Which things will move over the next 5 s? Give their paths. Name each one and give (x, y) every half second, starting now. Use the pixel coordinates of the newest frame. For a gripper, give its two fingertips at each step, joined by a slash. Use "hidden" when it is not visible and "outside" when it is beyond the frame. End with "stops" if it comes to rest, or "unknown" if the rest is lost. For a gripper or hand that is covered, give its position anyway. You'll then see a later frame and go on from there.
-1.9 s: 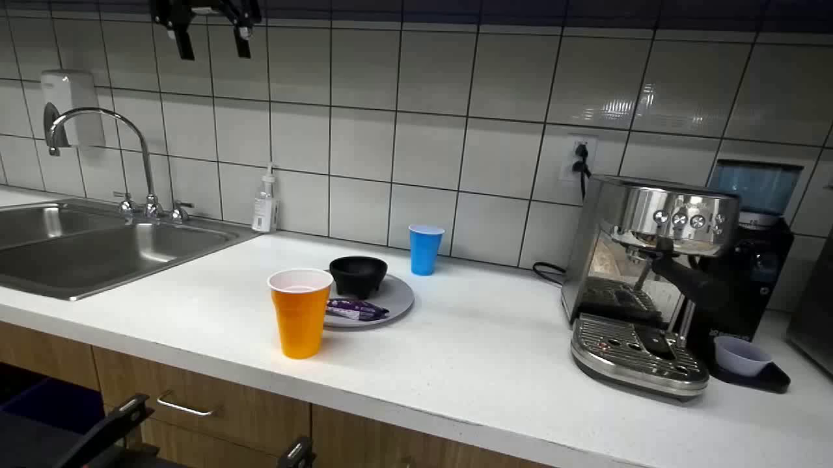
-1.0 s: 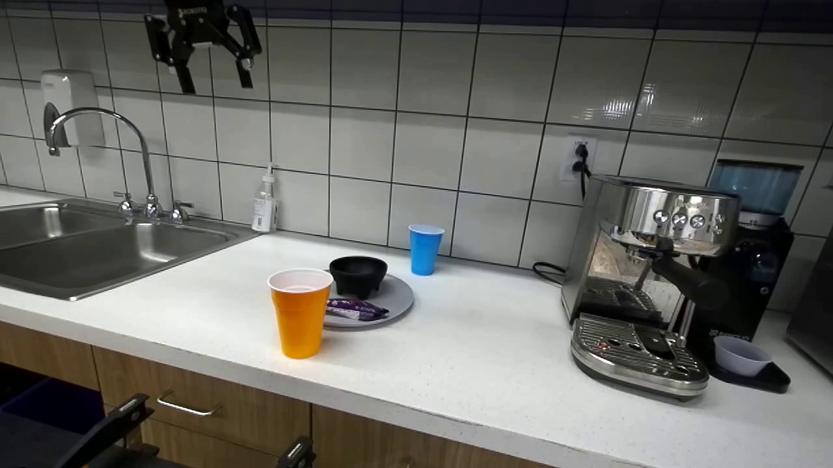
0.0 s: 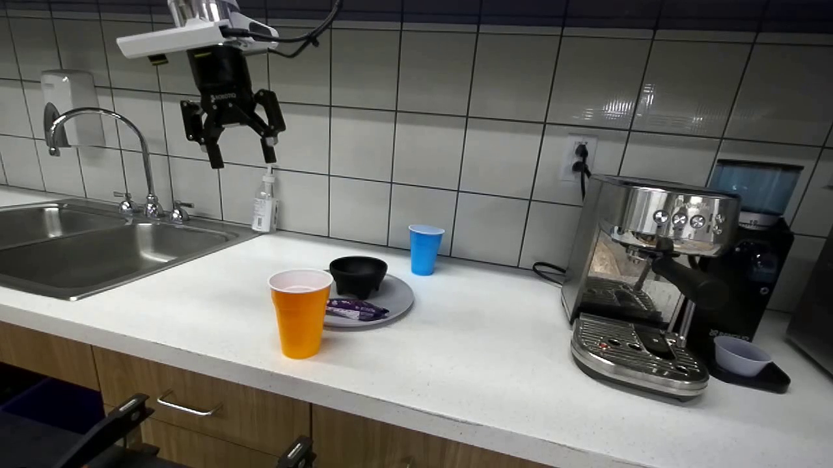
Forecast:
gripper: (271, 162)/(221, 168) (297, 190)/(251, 195) (317, 207)/(275, 211) (329, 225)/(290, 228) (335, 242)/(301, 243) (338, 254)/(306, 253) (345, 258)/(315, 257) (348, 264)/(320, 262) (348, 266)/(321, 263) (342, 270)/(330, 268) (338, 269)/(335, 268)

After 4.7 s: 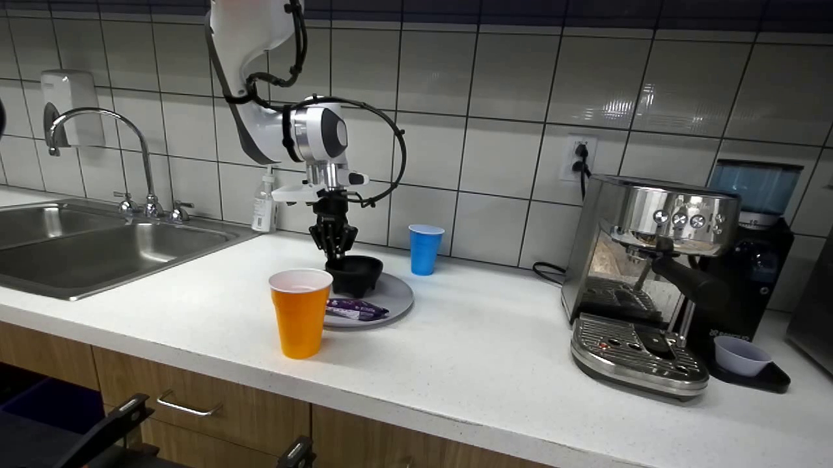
black footed bowl: (354, 274) (347, 267) (340, 260) (304, 253) (268, 245) (249, 249) (242, 255) (240, 260) (237, 266) (236, 276) (236, 276)
gripper: (339, 270)/(333, 269) (337, 268)/(335, 268) (323, 256)/(321, 256) (289, 241)/(287, 240) (251, 240)/(248, 240) (226, 244)/(223, 245) (222, 253)/(219, 253) (220, 257)/(217, 258) (217, 262)/(213, 262) (224, 257)/(202, 260) (237, 242)/(201, 245)

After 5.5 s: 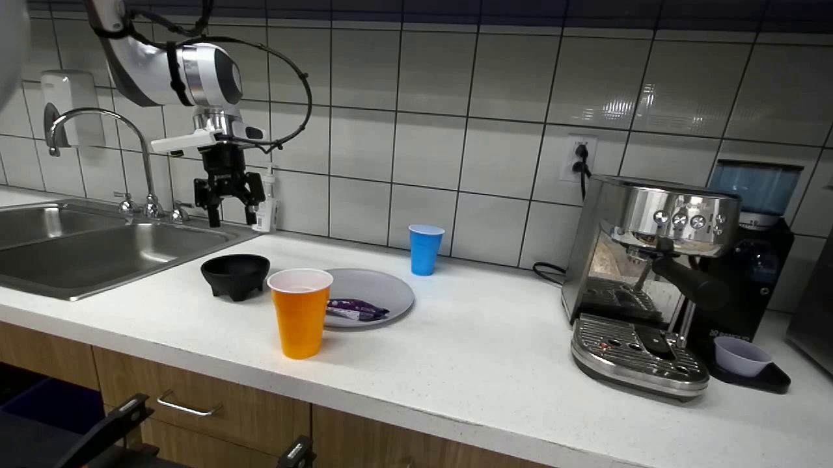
gripper: (252, 224)/(217, 227) (272, 220)/(237, 222) (299, 229)/(265, 231) (324, 243)/(291, 244) (338, 256)/(307, 254) (349, 264)/(323, 258) (351, 279)/(331, 270) (353, 297)/(337, 286) (349, 308)/(338, 296) (347, 315)/(339, 303) (346, 318)/(339, 306)

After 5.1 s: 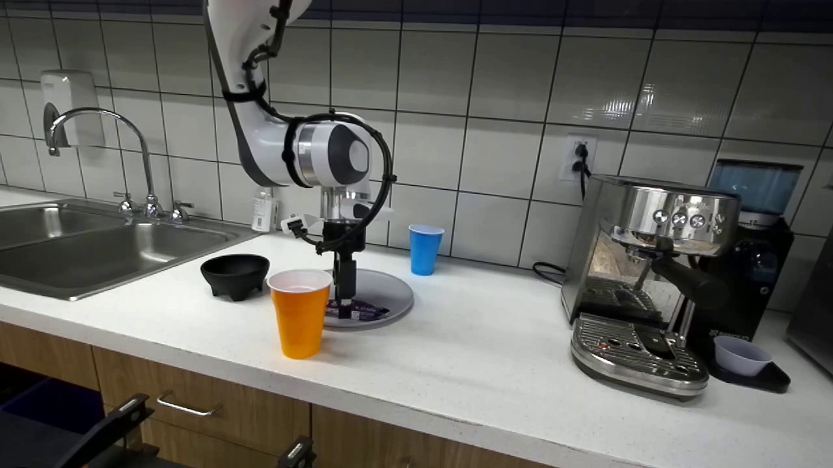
purple snack bar: (351, 309) (354, 311) (357, 312) (357, 307) (362, 285) (389, 282) (419, 285) (448, 300) (459, 315) (461, 326) (461, 331)
gripper: (346, 319)/(339, 306) (346, 319)/(342, 311) (349, 318)/(348, 315) (351, 314)/(350, 312) (357, 294)/(356, 291) (380, 284)/(378, 282) (414, 294)/(413, 291) (443, 308)/(442, 305) (455, 323)/(454, 320) (456, 332)/(454, 328) (458, 320)/(453, 307)

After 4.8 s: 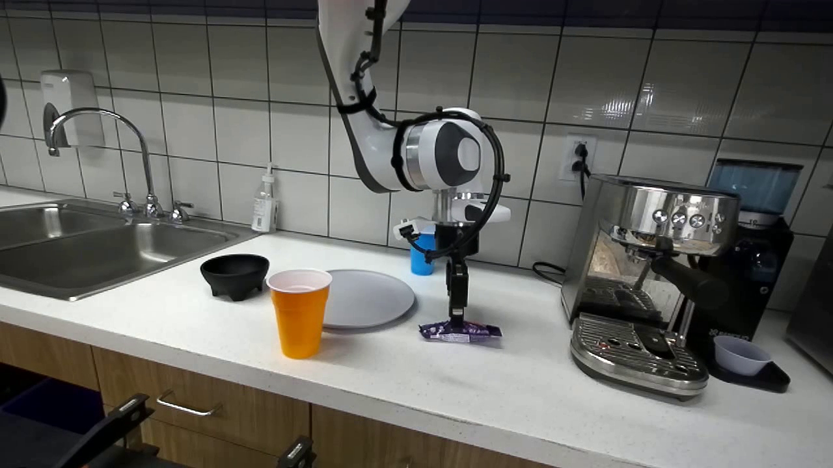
gripper: (458, 329)/(454, 319) (454, 299)/(447, 284) (426, 268)/(416, 255) (379, 249)/(368, 238) (338, 245)/(324, 235) (310, 249)/(296, 239) (300, 260)/(285, 250) (297, 278)/(283, 267) (295, 290)/(285, 280) (293, 288)/(291, 285) (294, 283)/(293, 282)

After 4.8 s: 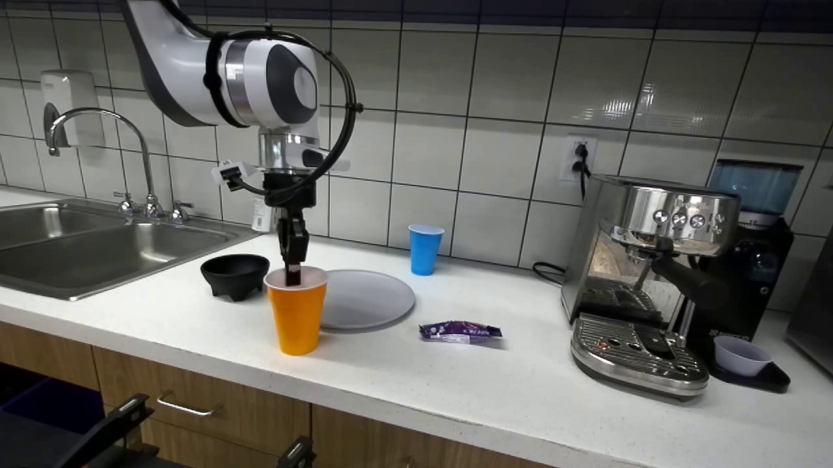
orange plastic cup: (297, 309) (303, 288) (310, 267) (317, 250) (326, 253) (325, 256) (323, 259) stops
gripper: (293, 285)/(293, 284) (294, 270)/(293, 269) (298, 243)/(298, 242) (313, 229)/(312, 228) (320, 236)/(319, 235) (318, 237)/(317, 237) (316, 242)/(315, 242) (321, 244)/(314, 241) (329, 230)/(312, 223) (341, 216)/(323, 208) (363, 213)/(346, 206)

